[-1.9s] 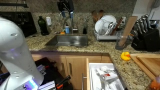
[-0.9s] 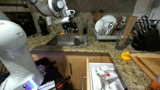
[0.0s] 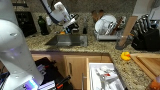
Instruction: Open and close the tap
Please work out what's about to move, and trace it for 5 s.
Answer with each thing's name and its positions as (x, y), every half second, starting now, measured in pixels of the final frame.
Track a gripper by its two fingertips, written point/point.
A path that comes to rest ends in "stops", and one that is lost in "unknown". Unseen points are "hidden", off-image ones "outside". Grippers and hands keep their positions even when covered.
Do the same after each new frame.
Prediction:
gripper: (78, 31)/(72, 34) (78, 28)/(73, 32) (72, 26)/(68, 30) (74, 27)/(71, 31) (74, 26)/(71, 31) (75, 27)/(73, 32) (74, 25)/(74, 30) (75, 22)/(75, 27) (78, 21)/(77, 26) (74, 23)/(74, 28) (74, 21)/(74, 26)

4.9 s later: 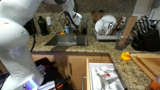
gripper: (74, 22)/(74, 28) (75, 19)/(75, 24) (75, 21)/(74, 26) (76, 20)/(76, 26) (76, 20)/(76, 25) (75, 20)/(74, 26) (75, 20)/(76, 25) (76, 21)/(75, 26) (76, 21)/(76, 26) (76, 21)/(77, 26) (77, 21)/(78, 26)

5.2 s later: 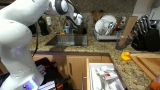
gripper: (77, 21)/(78, 26) (77, 21)/(78, 26) (77, 20)/(78, 25) (77, 20)/(77, 25) (78, 25)/(77, 30) (81, 21)/(81, 26) (81, 22)/(81, 27) (81, 24)/(81, 29) (80, 25)/(80, 30) (76, 22)/(76, 27) (76, 23)/(76, 28)

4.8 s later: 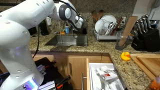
gripper: (75, 21)/(76, 27) (77, 24)/(77, 29) (79, 24)/(78, 29) (81, 24)/(81, 29) (80, 23)/(80, 28) (79, 23)/(79, 28) (75, 25)/(77, 29) (75, 25)/(77, 29) (76, 24)/(78, 28) (77, 22)/(78, 27) (77, 20)/(77, 25)

